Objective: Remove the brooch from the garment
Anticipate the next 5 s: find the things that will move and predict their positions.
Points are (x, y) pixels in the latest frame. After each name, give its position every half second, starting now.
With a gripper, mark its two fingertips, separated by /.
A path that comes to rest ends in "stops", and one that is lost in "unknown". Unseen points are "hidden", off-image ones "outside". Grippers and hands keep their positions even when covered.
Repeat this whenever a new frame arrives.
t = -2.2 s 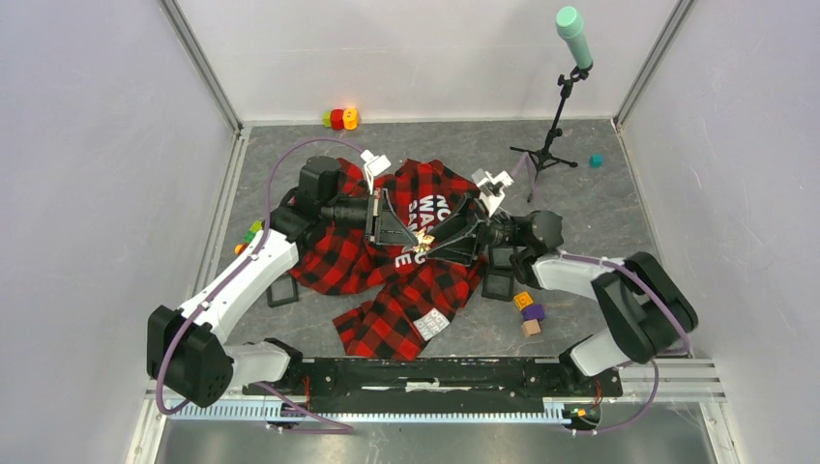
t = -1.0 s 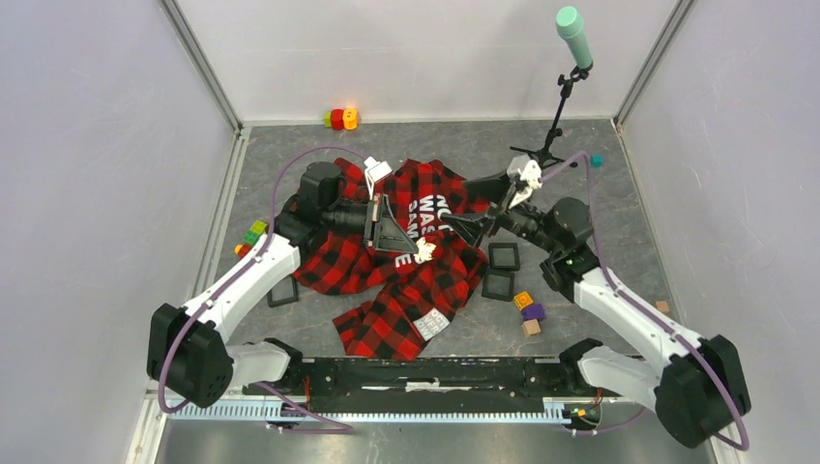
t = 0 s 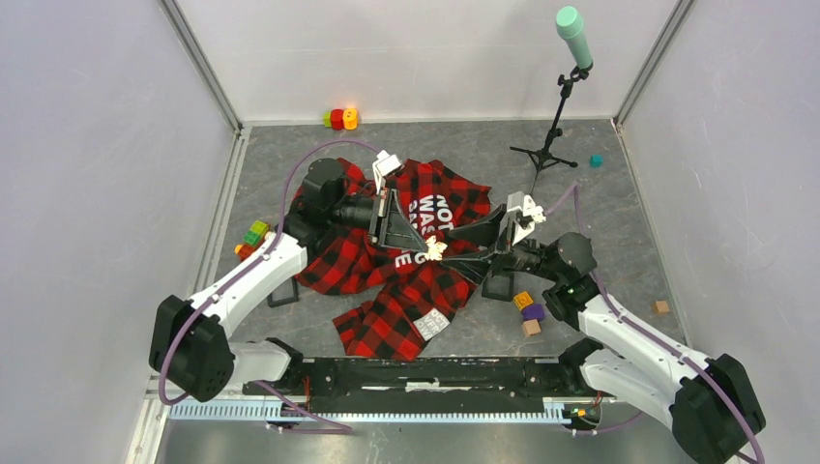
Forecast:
robot's right gripper: (442, 257)/(448, 232) (438, 256)/(441, 232) (434, 252)/(436, 238) (434, 250)/(435, 238) (433, 246)/(434, 239) (431, 242)/(432, 240) (432, 240)/(432, 237) (433, 238)/(434, 234) (431, 254)/(433, 239) (434, 252)/(435, 243) (433, 246)/(433, 241)

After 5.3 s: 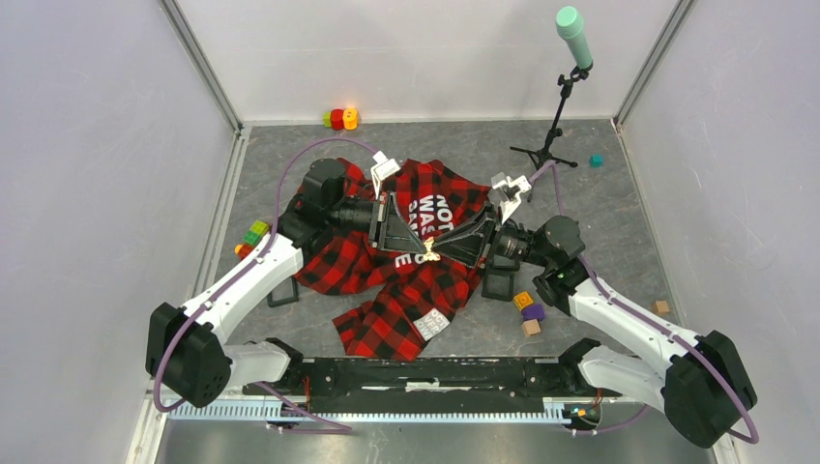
red and black plaid shirt: (388, 254) (388, 254) (388, 254) (388, 254) (388, 254) (388, 254) (388, 254) (388, 254) (387, 241) (385, 220) (354, 151)
gold brooch: (430, 250) (430, 248) (430, 247) (431, 246) (433, 242) (434, 240) (439, 237) (477, 234) (510, 231) (500, 235) (512, 226)
robot's left gripper: (427, 250)/(427, 250) (427, 249)/(427, 249) (426, 249)/(426, 249) (420, 239)/(420, 239) (424, 242)/(424, 242) (430, 240)/(430, 240) (431, 238)/(432, 246) (420, 243)/(429, 279) (402, 200)/(402, 200) (366, 152)/(366, 152) (325, 73)/(325, 73)
robot's right gripper: (433, 244)/(433, 240) (433, 240)/(434, 237) (434, 238)/(436, 234) (446, 227)/(457, 220) (451, 221)/(460, 230) (438, 236)/(445, 244) (442, 237)/(442, 237) (491, 233)/(491, 233) (511, 233)/(511, 233) (499, 238)/(499, 238) (511, 233)/(511, 233)

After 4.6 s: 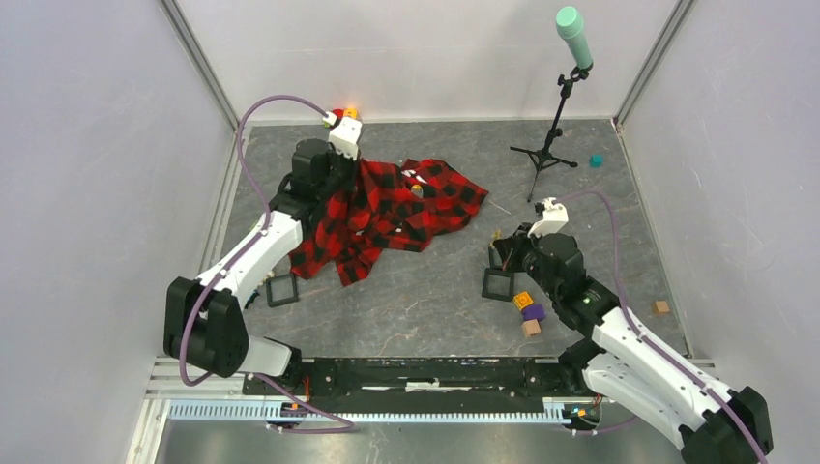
red and black plaid shirt: (384, 217) (345, 133) (328, 135) (345, 192) (355, 203) stops
gold brooch: (496, 236) (516, 223) (516, 223) (503, 234) (491, 249) (486, 253) (473, 256) (456, 266) (445, 277) stops
robot's left gripper: (356, 161)/(356, 161) (302, 38)/(302, 38) (289, 28)/(289, 28) (386, 139)/(387, 140) (418, 206)/(441, 227) (409, 212)/(433, 234) (441, 258)/(454, 293) (444, 257)/(454, 296) (442, 258)/(452, 292) (443, 262)/(451, 291) (445, 270)/(450, 288)
robot's right gripper: (497, 240)/(497, 240) (516, 227)/(516, 227) (517, 227)/(517, 227) (504, 238)/(504, 238) (497, 253)/(497, 253) (490, 258)/(490, 258) (479, 250)/(479, 250) (461, 269)/(461, 269) (449, 280)/(449, 280) stops

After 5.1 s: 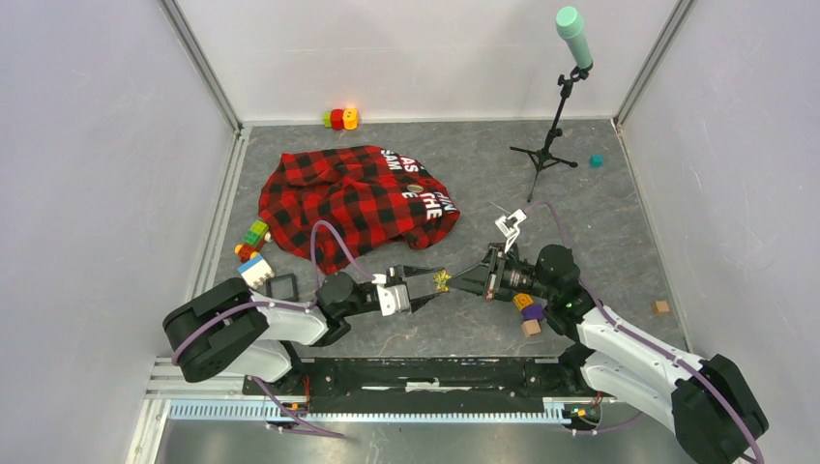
gold brooch: (442, 281) (441, 273) (436, 268) (434, 267) (434, 267) (433, 267) (433, 268) (433, 268) (436, 271) (440, 275) (443, 277)
black hinged display box: (501, 270) (501, 270) (501, 270) (501, 270) (501, 270) (501, 270) (501, 270) (501, 270) (491, 271) (480, 272) (473, 273)
robot's left gripper: (445, 270)/(450, 289) (442, 264)/(448, 281) (436, 259)/(443, 275) (435, 258)/(442, 275) (434, 258)/(441, 274) (434, 258)/(441, 274) (433, 258)/(440, 274) (433, 259)/(440, 275) (437, 261)/(443, 277) (442, 270)/(447, 286) (444, 270)/(448, 286)
robot's right gripper: (446, 282)/(446, 282) (466, 258)/(495, 256) (489, 271)/(525, 274) (483, 276)/(518, 279) (483, 277)/(515, 280) (485, 277)/(514, 281) (485, 278)/(514, 282) (486, 278)/(513, 282) (462, 275)/(486, 273) (456, 282)/(477, 278) (456, 280)/(477, 276)

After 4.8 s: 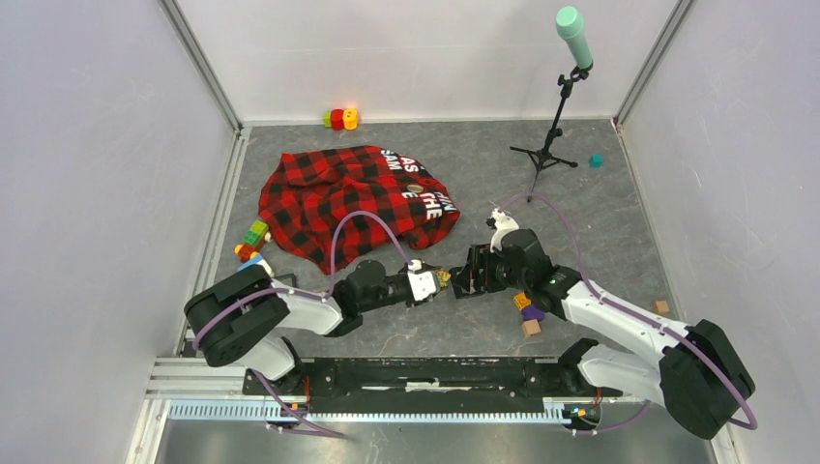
gold brooch: (442, 277) (444, 277) (446, 278) (445, 283) (445, 285) (446, 288) (447, 291) (448, 294) (448, 295) (452, 295) (479, 284)
black hinged display box: (473, 273) (474, 274) (474, 275) (461, 285) (456, 286) (453, 287) (452, 288) (453, 288) (454, 288) (458, 287) (485, 274)
robot's left gripper: (443, 269)/(448, 285) (445, 270)/(449, 285) (444, 272)/(448, 287) (442, 273)/(447, 288) (443, 275)/(447, 290) (444, 280)/(447, 296) (448, 279)/(451, 294) (449, 280)/(453, 295) (449, 280)/(453, 300) (450, 273)/(456, 300) (436, 261)/(448, 292)
robot's right gripper: (457, 280)/(478, 276) (457, 280)/(478, 277) (459, 277)/(479, 274) (453, 285)/(468, 285) (452, 280)/(464, 281) (451, 279)/(461, 280) (451, 280)/(461, 281) (451, 280)/(462, 281) (453, 281)/(464, 283) (458, 280)/(469, 282) (474, 273)/(491, 272)

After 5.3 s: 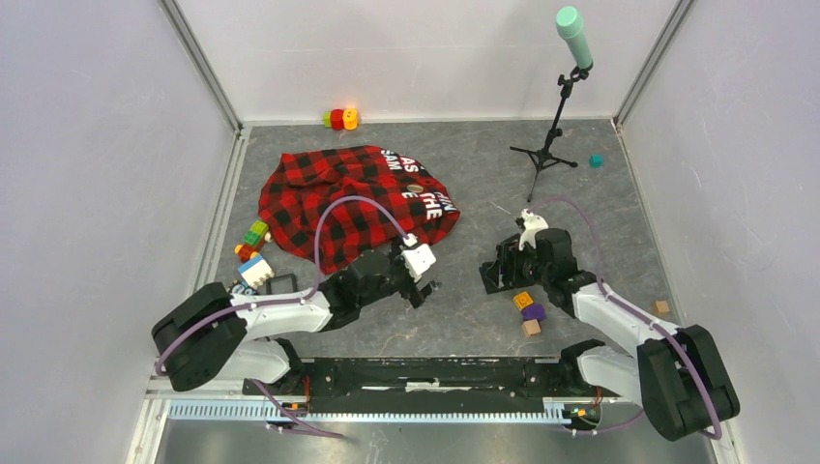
red and black plaid shirt: (357, 205) (357, 205) (357, 205) (357, 205) (356, 205) (370, 190) (401, 158) (421, 164) (438, 184) (444, 189) (436, 172)
gold brooch: (495, 278) (519, 278) (525, 276) stops
black hinged display box: (501, 267) (520, 262) stops
robot's left gripper: (422, 251)/(441, 282) (389, 235)/(417, 256) (355, 217)/(385, 226) (374, 231)/(398, 242) (381, 233)/(381, 233) (362, 172)/(362, 172) (302, 70)/(302, 70) (298, 131)/(334, 146) (389, 223)/(412, 247) (406, 227)/(432, 248) (404, 208)/(404, 208)
robot's right gripper: (489, 272)/(511, 269) (511, 273)/(536, 271) (508, 258)/(543, 255) (477, 231)/(502, 225) (446, 220)/(462, 213) (442, 180)/(442, 180) (456, 61)/(456, 61) (463, 109)/(463, 109) (456, 130)/(456, 130) (454, 132)/(454, 132) (469, 127)/(469, 127)

